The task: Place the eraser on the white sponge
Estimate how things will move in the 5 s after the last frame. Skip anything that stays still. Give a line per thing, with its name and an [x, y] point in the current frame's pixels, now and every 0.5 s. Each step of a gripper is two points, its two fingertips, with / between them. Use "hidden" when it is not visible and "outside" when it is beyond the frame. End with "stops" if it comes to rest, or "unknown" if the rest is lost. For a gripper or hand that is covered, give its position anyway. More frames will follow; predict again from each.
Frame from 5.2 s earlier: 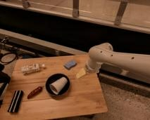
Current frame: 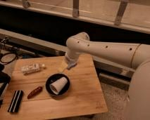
robot's right gripper: [60, 72]/[73, 60] [58, 72]/[70, 59] [57, 72]/[67, 58] [56, 73]/[63, 57] [56, 74]/[60, 57] [56, 74]/[56, 56] [56, 73]/[54, 56] [56, 73]/[52, 56] [56, 73]/[51, 56] [56, 73]/[49, 56] [56, 73]/[48, 57]

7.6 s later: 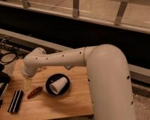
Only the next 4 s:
robot's right gripper: [24, 90]/[19, 70] [18, 95]/[16, 73] [19, 96]/[17, 75] [15, 99]/[14, 78] [11, 100]/[11, 80] [12, 98]/[12, 85] [12, 97]/[12, 87] [12, 101]/[12, 85] [11, 104]/[12, 88]

